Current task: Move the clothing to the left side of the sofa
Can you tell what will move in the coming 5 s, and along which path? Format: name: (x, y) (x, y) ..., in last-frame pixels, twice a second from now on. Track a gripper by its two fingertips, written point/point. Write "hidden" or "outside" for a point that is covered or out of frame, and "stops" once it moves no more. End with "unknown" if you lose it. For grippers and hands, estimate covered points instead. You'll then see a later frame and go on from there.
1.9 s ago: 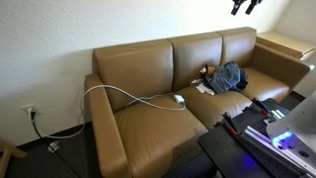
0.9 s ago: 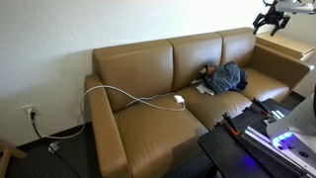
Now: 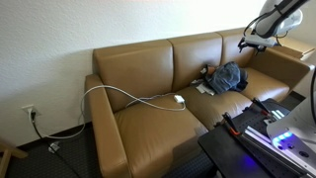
gripper: (255, 54)/(240, 52) (251, 63)/(238, 59) (250, 65)/(237, 62) (255, 64)/(242, 63) (245, 70)/(234, 68) (243, 71)/(231, 69) (243, 73)/(232, 71) (234, 75)/(225, 73) (232, 76)/(228, 76) (228, 74)/(227, 73) (219, 60)/(218, 59)

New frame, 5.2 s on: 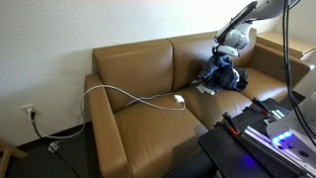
blue denim jeans: (219, 73) (214, 74) (194, 78) (164, 84) (157, 87) (123, 83) (85, 63) (112, 78) (125, 87) (134, 100) (132, 102)
gripper: (214, 58)/(213, 57) (212, 59)/(211, 58) (186, 61)/(185, 61) (155, 56)/(154, 55) (147, 58)/(146, 58) (100, 48)/(99, 47) (63, 8)/(61, 7) (106, 37)/(105, 36) (140, 56)/(139, 56) (138, 77)/(137, 77) (128, 82)/(126, 84)

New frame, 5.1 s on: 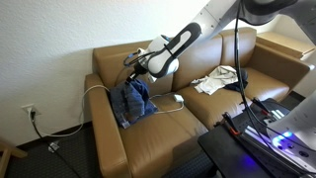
blue denim jeans: (132, 102) (136, 105) (140, 107) stops
gripper: (129, 82)/(126, 84) (137, 68)/(131, 74) (169, 48)/(161, 54) (181, 46)/(172, 50) (205, 49)/(196, 54) (223, 58)/(214, 61) (224, 62)/(214, 65) (236, 71)/(226, 74) (233, 75)/(223, 75) (232, 76)/(222, 76) (236, 80)/(225, 79)

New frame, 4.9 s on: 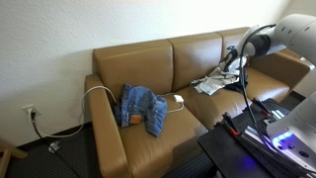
gripper: (236, 79)/(226, 78) (236, 84)/(226, 83) (239, 86)/(229, 84) (234, 84)/(224, 82) (234, 88)/(224, 85) (233, 85)/(224, 82) (230, 84)/(224, 81) (232, 84)/(231, 83) (229, 86)/(226, 85) (235, 86)/(227, 83) (237, 85)/(228, 81)

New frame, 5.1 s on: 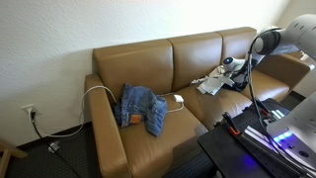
gripper: (237, 84)/(229, 80) (236, 84)/(227, 81) (235, 81)/(226, 77) (234, 82)/(225, 78) (231, 80)/(223, 76) (225, 77)/(217, 73) (236, 86)/(227, 81) (240, 86)/(232, 81) (233, 87)/(224, 82) (231, 85)/(222, 80) (227, 76)/(219, 71)

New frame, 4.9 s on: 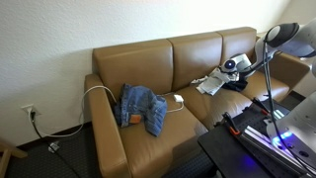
white garment: (218, 81) (218, 81) (217, 81) (215, 79) (211, 78) (201, 79) (184, 79) (167, 78) (151, 77) (148, 80) (142, 88)
gripper: (228, 74)/(220, 70) (228, 82)/(222, 79) (228, 79)/(227, 78) (225, 78)/(225, 78) (217, 63)/(217, 62) (198, 68)/(198, 68) (189, 69)/(189, 69) (160, 63)/(160, 63) (135, 59)/(135, 58) (131, 65)/(131, 65) (121, 83)/(120, 82)

